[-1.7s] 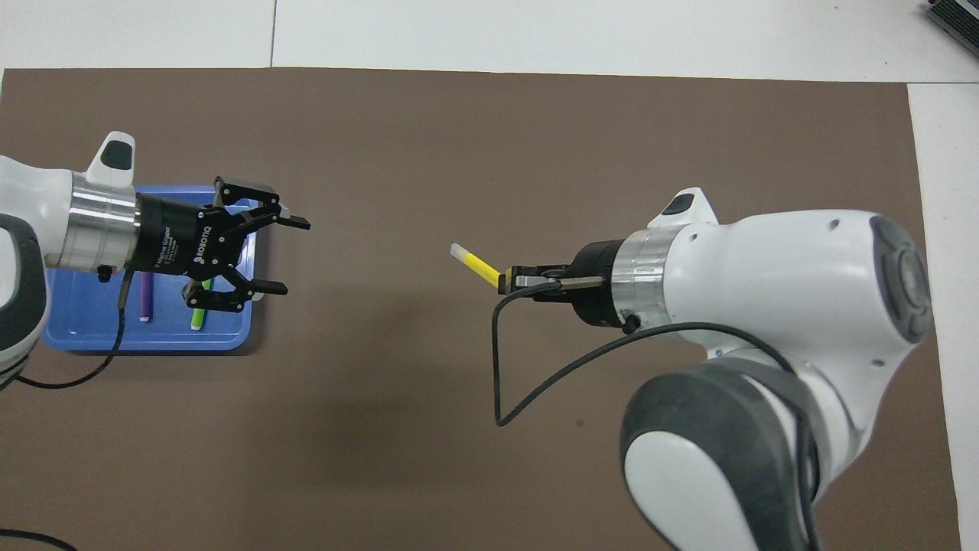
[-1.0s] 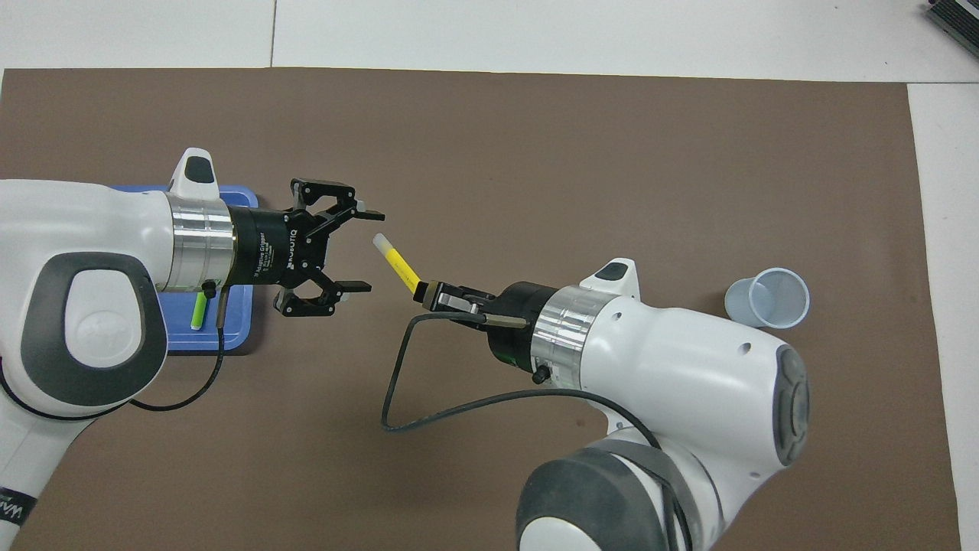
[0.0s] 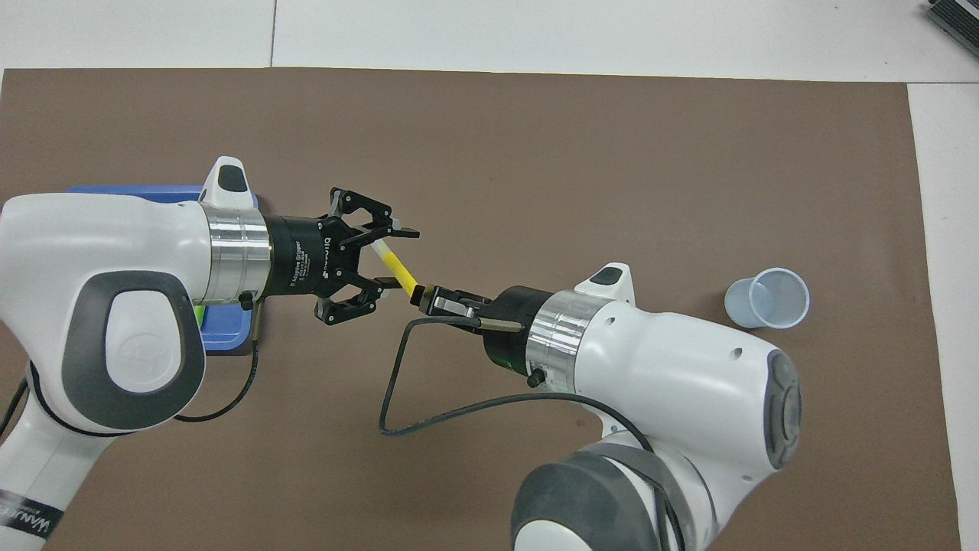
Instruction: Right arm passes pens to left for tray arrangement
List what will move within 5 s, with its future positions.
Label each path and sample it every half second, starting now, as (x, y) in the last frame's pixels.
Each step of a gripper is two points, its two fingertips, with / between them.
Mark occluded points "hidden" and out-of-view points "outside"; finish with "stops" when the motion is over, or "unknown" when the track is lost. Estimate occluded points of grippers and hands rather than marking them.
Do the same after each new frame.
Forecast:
yellow pen: (407, 280) (409, 275) (408, 272) (398, 275) (372, 281) (295, 302) (204, 319) (133, 324) (110, 310) (98, 298) (94, 285)
robot's left gripper: (412, 232)/(404, 278) (408, 240)/(403, 273) (408, 255)/(405, 271) (405, 263)/(402, 277) (384, 267)/(380, 280) (302, 290)/(294, 301) (212, 308)/(202, 313) (142, 316)/(131, 319) (118, 305)/(107, 306) (104, 292)/(94, 293) (100, 280)/(89, 281)
robot's right gripper: (427, 299)/(416, 296) (429, 297)/(418, 293) (436, 289)/(424, 285) (436, 292)/(421, 286) (470, 304)/(414, 280) (552, 291)/(494, 291) (644, 311)/(584, 331) (710, 314)/(647, 332) (734, 308)/(670, 324) (774, 269)/(707, 284) (785, 276)/(718, 290)

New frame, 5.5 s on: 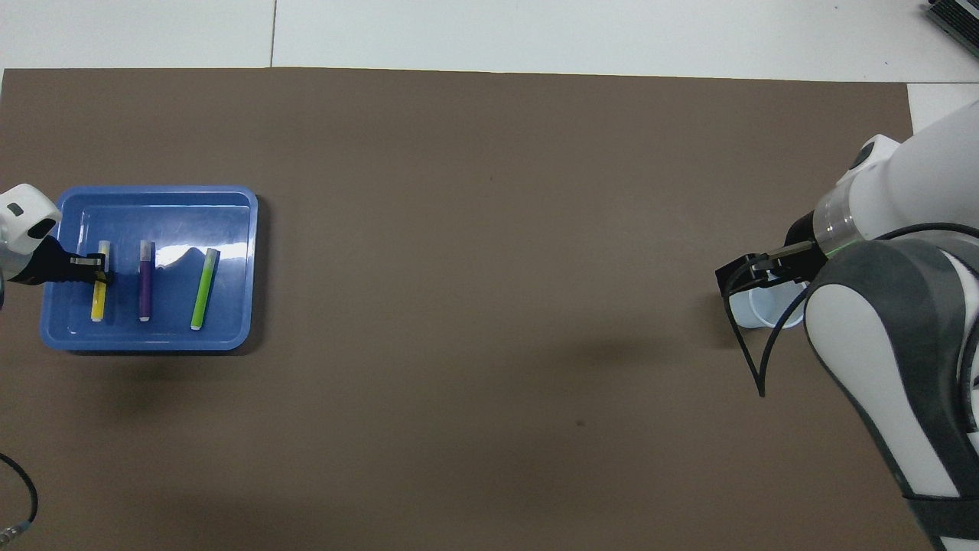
robot's left gripper: (107, 276)/(96, 277) (113, 273)/(97, 274) (130, 267)/(77, 269) (118, 251)/(63, 253) (92, 227)/(33, 228) (80, 201)/(16, 203) (107, 192)/(37, 198) (57, 180)/outside (95, 207)/(10, 205) (96, 214)/(8, 214) (105, 227)/(18, 231)
robot's right gripper: (791, 275)/(724, 288) (802, 274)/(735, 285) (808, 270)/(740, 281) (819, 265)/(748, 277) (831, 265)/(760, 276) (841, 266)/(770, 276) stops

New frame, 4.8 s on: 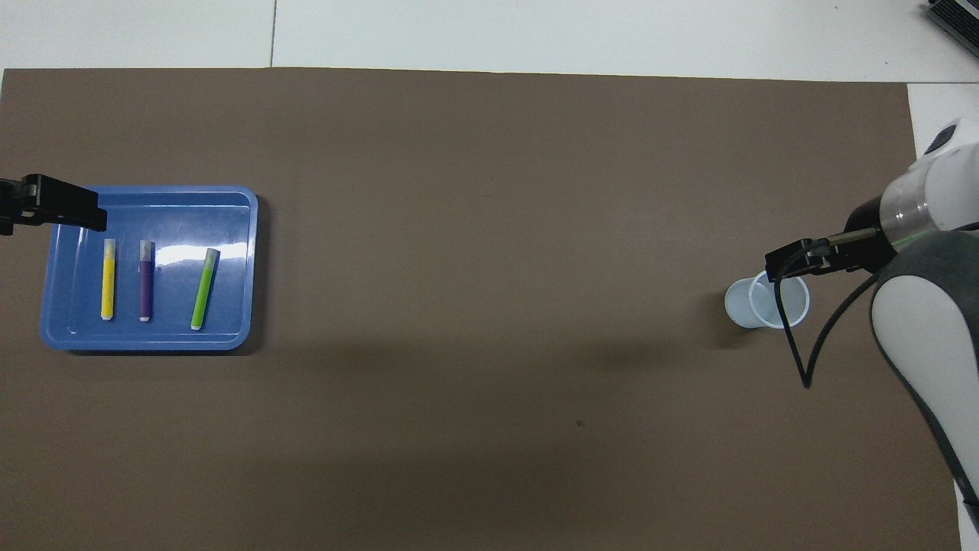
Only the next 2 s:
robot's left gripper: (97, 220)/(9, 224) (99, 229)/(11, 234) (86, 241)/outside stops

